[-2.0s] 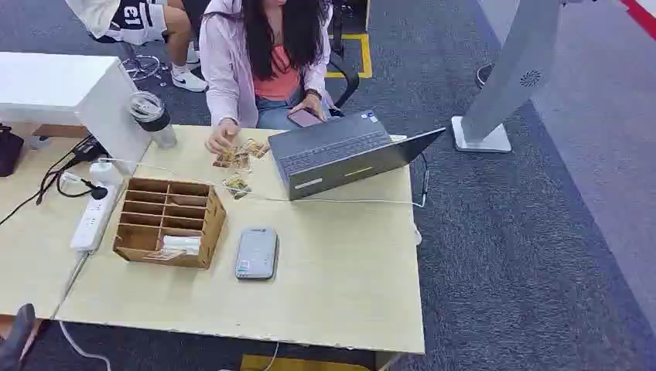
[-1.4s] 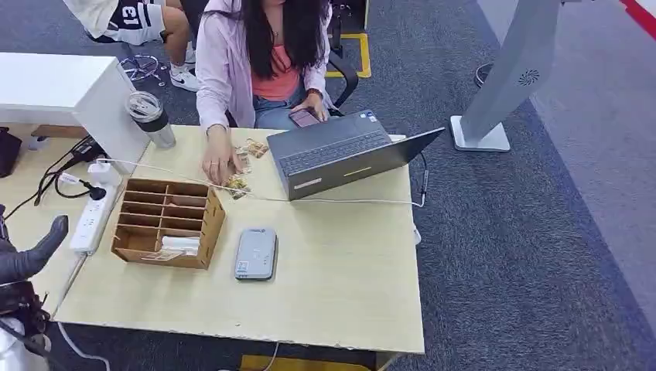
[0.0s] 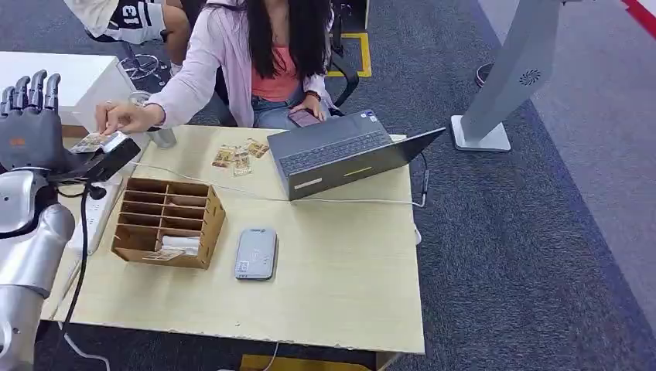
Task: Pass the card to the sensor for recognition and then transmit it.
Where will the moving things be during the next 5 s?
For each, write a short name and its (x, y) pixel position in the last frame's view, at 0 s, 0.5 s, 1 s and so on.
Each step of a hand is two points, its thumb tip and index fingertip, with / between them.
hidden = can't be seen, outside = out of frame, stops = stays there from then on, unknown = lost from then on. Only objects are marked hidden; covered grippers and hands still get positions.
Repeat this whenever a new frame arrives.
small yellow picture card: (92, 141) (88, 125) (111, 134) (147, 150) (206, 170) (244, 205) (259, 238) (259, 246) (252, 244) (172, 169) (131, 123)
five-fingered robot hand: (90, 157)/(55, 76) (81, 130)/(72, 108) (104, 137)/(102, 127) (141, 153)/(141, 142) (203, 174)/(204, 162) (240, 208)/(242, 197) (257, 241)/(260, 230) (256, 249)/(259, 238) (247, 247)/(249, 236) (167, 173)/(168, 161) (125, 128)/(125, 116)
human hand on the left: (106, 133)/(100, 129) (104, 128)/(94, 117) (199, 121)/(191, 121) (294, 114)/(290, 128) (296, 110)/(297, 126) (295, 109)/(298, 126) (295, 108)/(298, 126) (294, 109)/(299, 127) (293, 110)/(299, 127) (293, 109)/(298, 126) (275, 107)/(279, 124)
human hand on the right: (291, 111)/(317, 118) (291, 111)/(317, 118) (299, 107)/(319, 117) (306, 103)/(321, 117) stops

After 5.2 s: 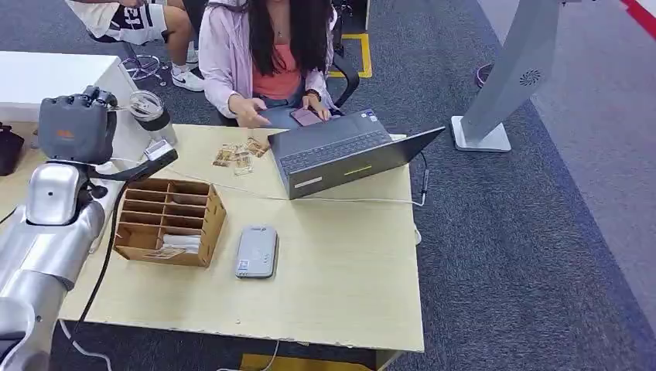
small yellow picture card: (119, 108) (119, 108) (121, 108) (144, 120) (198, 145) (220, 155) stops
five-fingered robot hand: (112, 114)/(112, 100) (112, 114)/(113, 100) (113, 115)/(114, 102) (126, 126)/(122, 103) (155, 152)/(139, 102) (186, 218)/(174, 157) (203, 276)/(199, 216) (201, 294)/(200, 233) (181, 283)/(172, 224) (162, 272)/(145, 214) (159, 269)/(139, 212)
human hand on the left: (265, 107)/(270, 123) (124, 99)/(126, 119) (121, 104)/(119, 115) (145, 113)/(142, 124) (202, 133)/(195, 142) (260, 122)/(256, 130) (290, 108)/(291, 123) (294, 108)/(298, 126) stops

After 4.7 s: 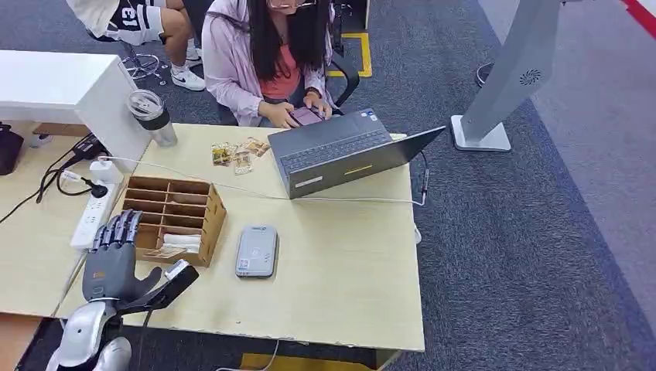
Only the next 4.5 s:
larger golden-brown card: (163, 255) (163, 255) (163, 255) (163, 255) (163, 253) (162, 248) (162, 244) (139, 201) (110, 149) (81, 97)
five-fingered robot hand: (158, 270)/(138, 212) (159, 268)/(140, 211) (163, 263)/(144, 207) (166, 260)/(147, 204) (163, 256)/(148, 209) (157, 249)/(149, 218) (152, 241)/(150, 227) (125, 198)/(126, 187) (93, 145)/(96, 134) (62, 93)/(66, 82)
human hand on the left: (293, 108)/(297, 125) (292, 108)/(297, 125) (291, 107)/(297, 125) (273, 107)/(277, 123) (243, 105)/(244, 121) (212, 103)/(212, 120) (180, 101)/(181, 120) (151, 99)/(149, 118) (121, 98)/(116, 116) (92, 97)/(84, 114)

